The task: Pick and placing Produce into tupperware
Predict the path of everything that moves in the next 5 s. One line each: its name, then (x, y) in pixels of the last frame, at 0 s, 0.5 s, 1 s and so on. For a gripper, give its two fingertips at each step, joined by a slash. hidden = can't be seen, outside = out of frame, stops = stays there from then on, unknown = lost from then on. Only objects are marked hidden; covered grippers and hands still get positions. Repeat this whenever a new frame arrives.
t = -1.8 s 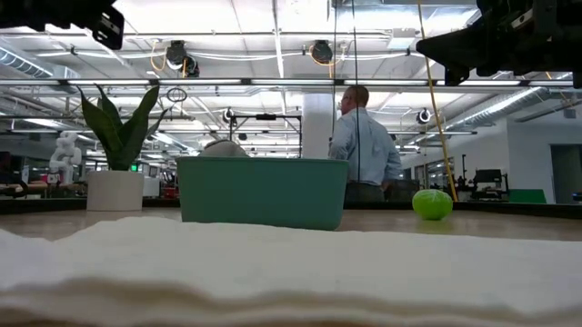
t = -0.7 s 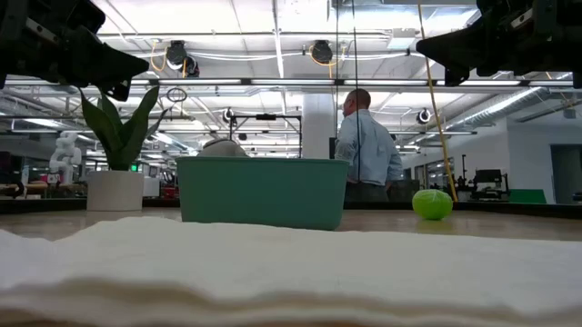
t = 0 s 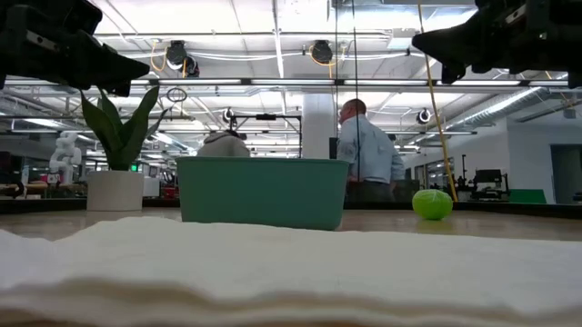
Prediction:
robot's right gripper: (411, 41)/(411, 41) (395, 66)/(395, 66) (383, 60)/(383, 60) (362, 56)/(362, 56) (365, 43)/(365, 43) (376, 51)/(376, 51) (380, 51)/(380, 51) (377, 82)/(377, 82) (393, 90)/(393, 90) (412, 121)/(412, 121) (405, 94)/(405, 94)

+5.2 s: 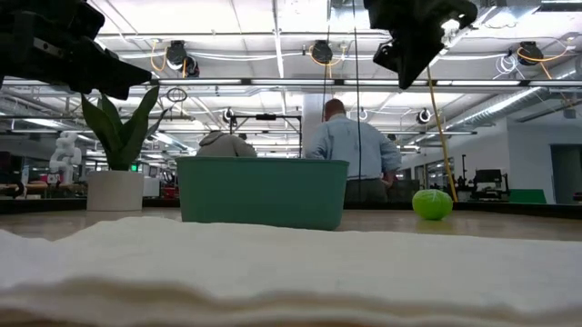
robot's right gripper: (403, 88)/(403, 88) (406, 99)/(406, 99) (407, 99)/(406, 100) (411, 96)/(402, 102) (411, 97)/(398, 106) (435, 140)/(416, 149) (442, 164)/(424, 173) (436, 178)/(418, 186) (437, 189)/(420, 195) (437, 201)/(421, 205) (433, 206)/(419, 209)

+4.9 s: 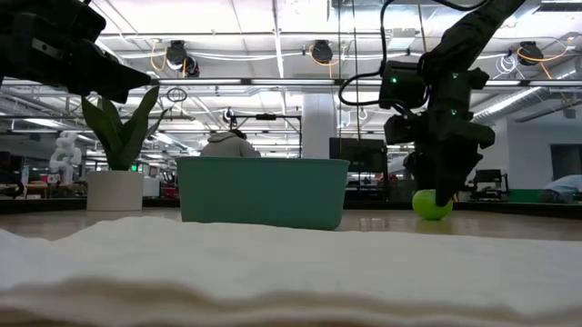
green apple: (432, 204) (431, 204) (429, 204) (423, 188) (414, 168) (405, 146) (396, 123) (394, 108) (397, 90) (402, 85) (394, 81)
robot's right gripper: (435, 206)/(420, 209) (435, 218)/(421, 220) (435, 219)/(423, 220) (427, 205)/(416, 208) (419, 182)/(409, 187) (408, 149)/(399, 158) (398, 129)/(389, 139) (393, 113)/(384, 124) (401, 96)/(391, 109) (410, 92)/(399, 106) (399, 86)/(387, 101)

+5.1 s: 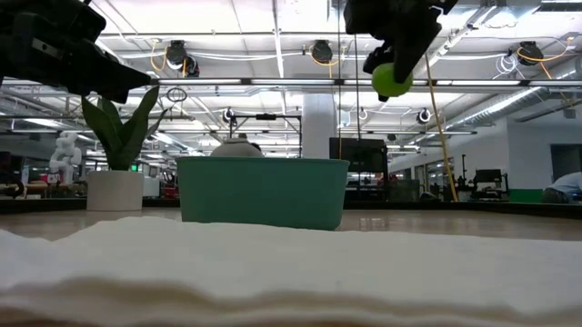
green apple: (392, 80) (364, 78) (328, 78) (303, 80) (297, 90) (292, 100) (286, 106) (282, 110) (277, 114) (280, 123) (289, 141)
robot's right gripper: (395, 85)/(383, 101) (364, 84)/(355, 99) (326, 80)/(318, 94) (302, 89)/(293, 103) (297, 89)/(287, 102) (297, 109)/(284, 121) (291, 124)/(277, 137) (294, 133)/(278, 145) (281, 124)/(264, 136) (275, 125)/(262, 138) (292, 157)/(277, 168)

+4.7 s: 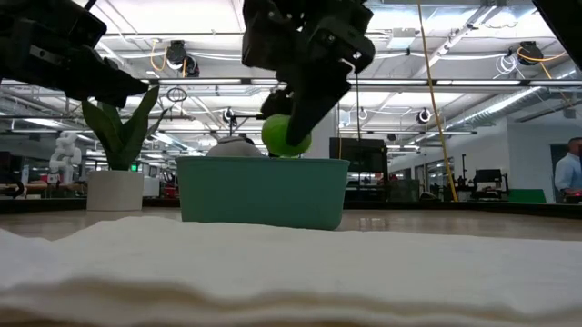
green apple: (286, 134) (290, 146) (288, 153) (288, 154) (291, 163) (293, 173) (295, 177) hidden hidden hidden hidden
teal plastic container: (262, 193) (262, 193) (262, 193) (262, 193) (262, 193) (262, 193) (262, 193) (273, 193) (281, 193) stops
robot's right gripper: (288, 146)/(274, 158) (294, 161)/(278, 171) (291, 161)/(274, 171) (292, 165)/(275, 175) (299, 188)/(282, 195) (303, 192)/(284, 198) (302, 192)/(283, 198) (299, 208)/(280, 211) (303, 215)/(282, 218) (304, 205)/(284, 208) (294, 160)/(278, 166)

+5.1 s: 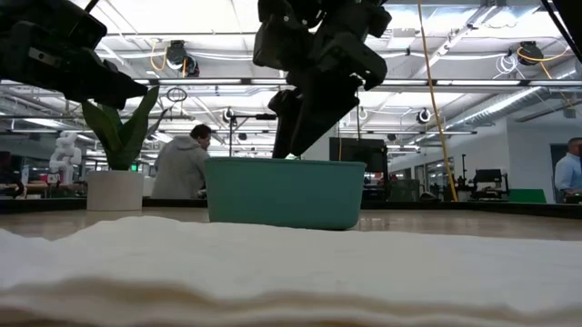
robot's right gripper: (291, 156)/(276, 161) (282, 158)/(281, 158) (284, 158)/(284, 158) (287, 116)/(287, 116) (285, 106)/(285, 106) (287, 104)/(287, 104) (284, 52)/(284, 52) (293, 55)/(293, 55) (310, 1)/(310, 1) (368, 23)/(368, 23) (387, 67)/(387, 67)

